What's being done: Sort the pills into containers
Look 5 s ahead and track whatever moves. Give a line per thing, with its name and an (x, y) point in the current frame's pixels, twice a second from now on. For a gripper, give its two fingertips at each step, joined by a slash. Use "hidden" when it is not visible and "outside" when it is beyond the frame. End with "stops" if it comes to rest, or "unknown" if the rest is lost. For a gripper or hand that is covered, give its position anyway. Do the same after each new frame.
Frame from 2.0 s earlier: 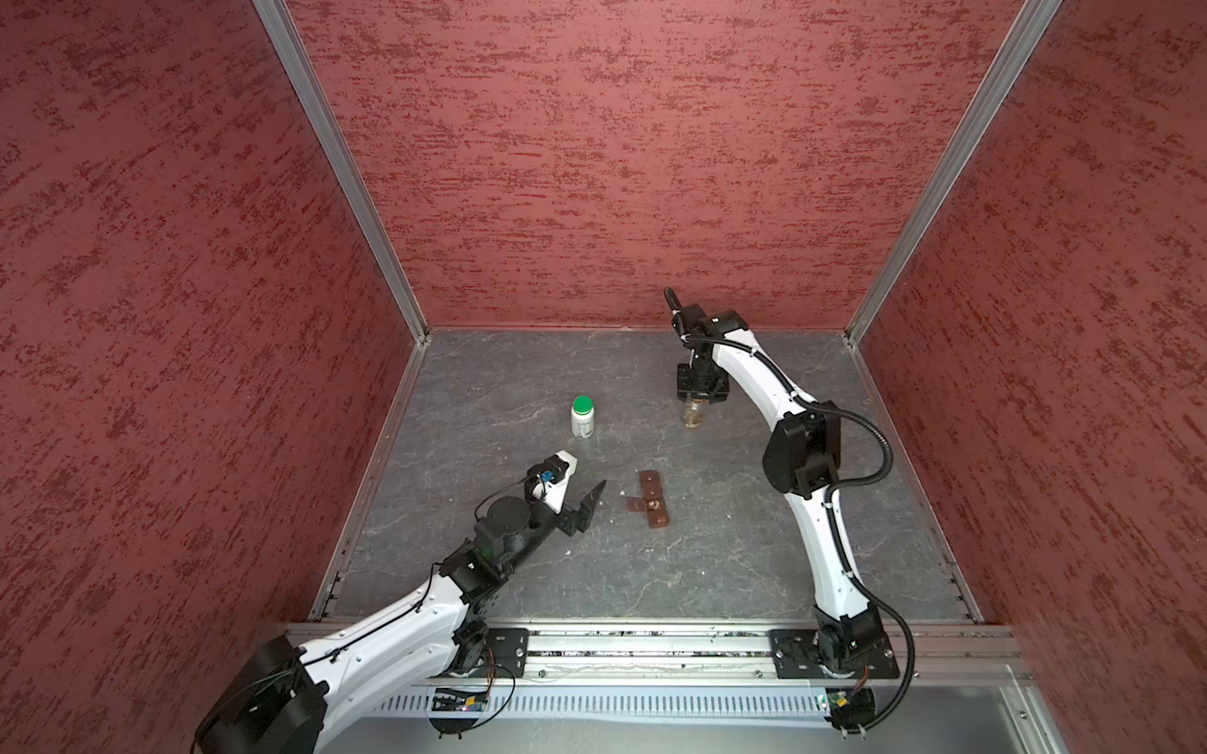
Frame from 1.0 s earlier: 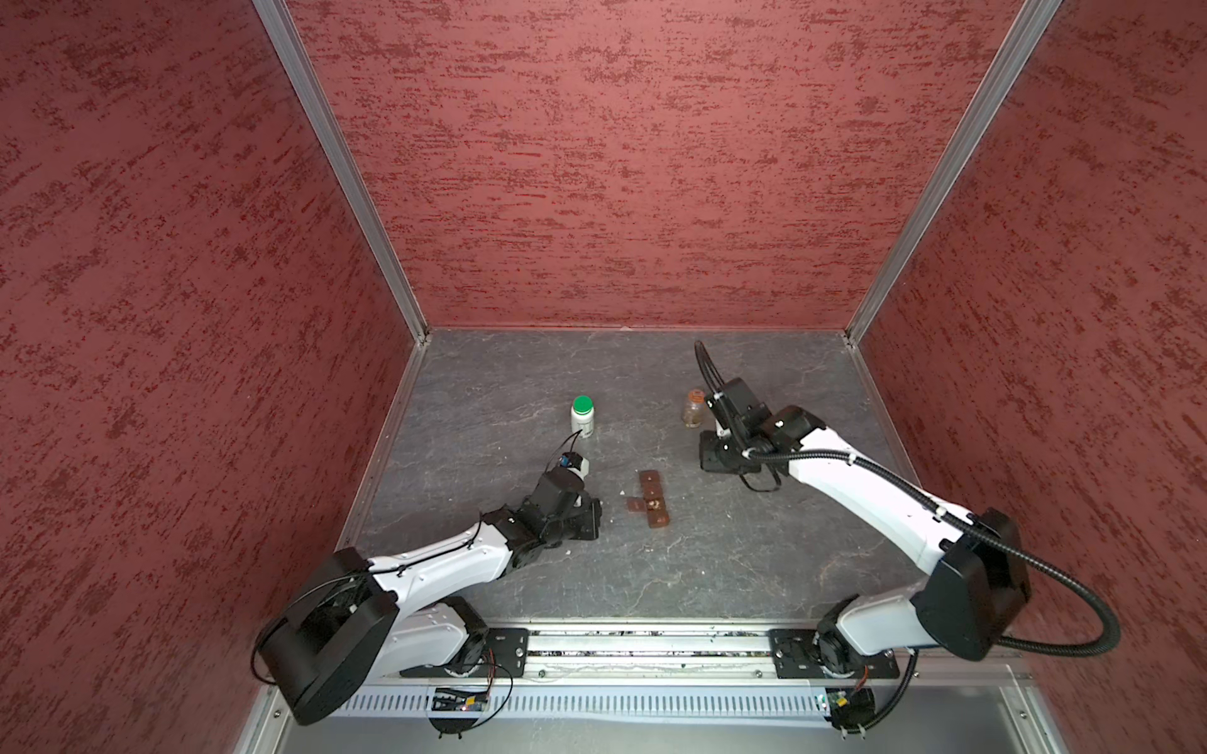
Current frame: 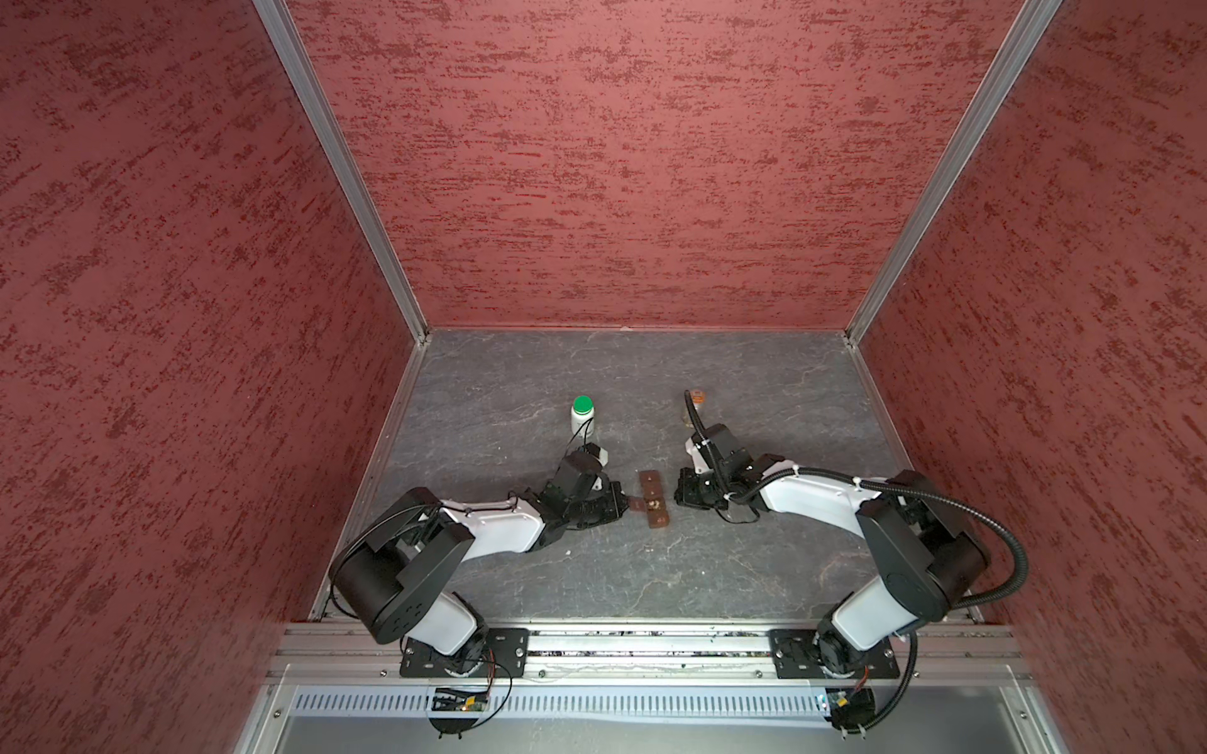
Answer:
robot's left gripper: (629, 503)/(630, 503) (637, 500)/(644, 499) (640, 505)/(649, 503) (643, 506)/(653, 504) (642, 505)/(651, 502) (640, 510)/(650, 507) (652, 508)/(661, 504) stops

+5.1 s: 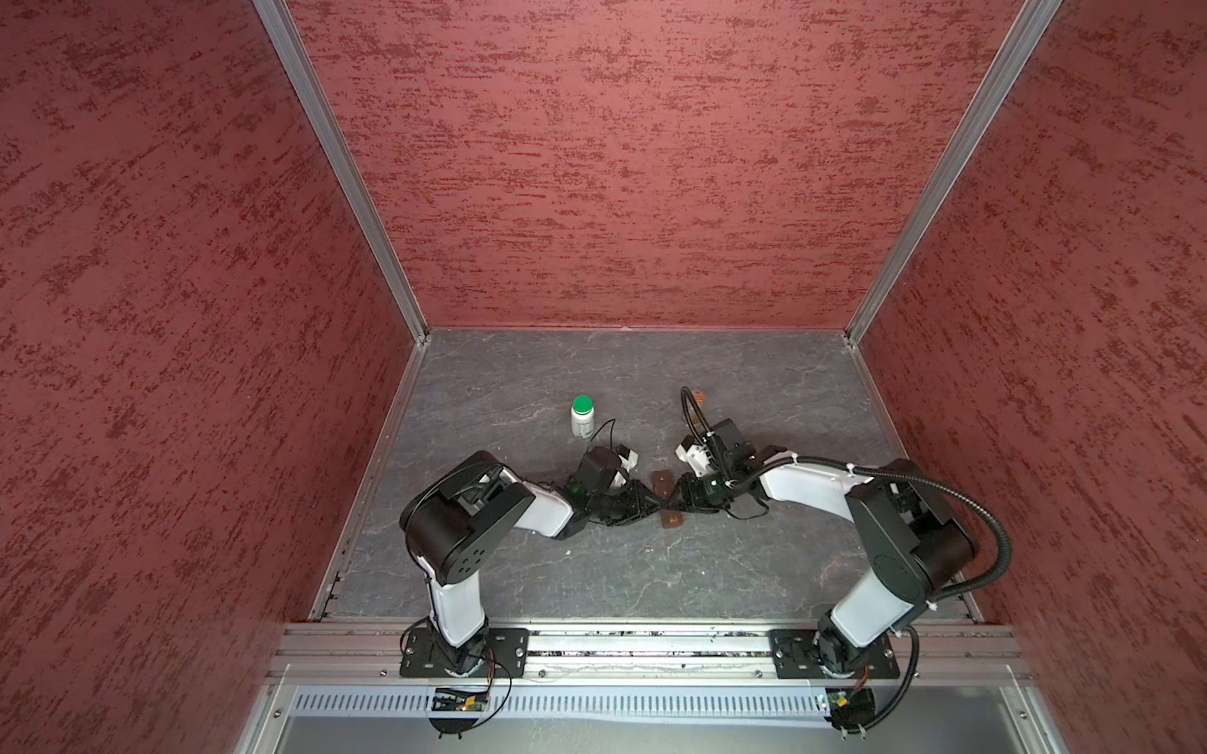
robot's left gripper: (657, 508)/(664, 505) (657, 504)/(664, 502) (658, 505)/(665, 502) (659, 506)/(666, 504) (660, 507)/(666, 504) (660, 506)/(666, 505) (650, 498)/(659, 496) (527, 421)/(553, 417) (433, 454)/(474, 437) (437, 449)/(483, 433) (463, 420)/(508, 414)
robot's right gripper: (666, 508)/(677, 508) (669, 510)/(679, 511) (673, 508)/(680, 509) (673, 506)/(679, 507) (672, 505)/(679, 506) (675, 506)/(678, 506) (693, 474)/(704, 476) (776, 433)/(808, 439) (799, 440)/(842, 452) (791, 422)/(836, 432) (794, 420)/(839, 430)

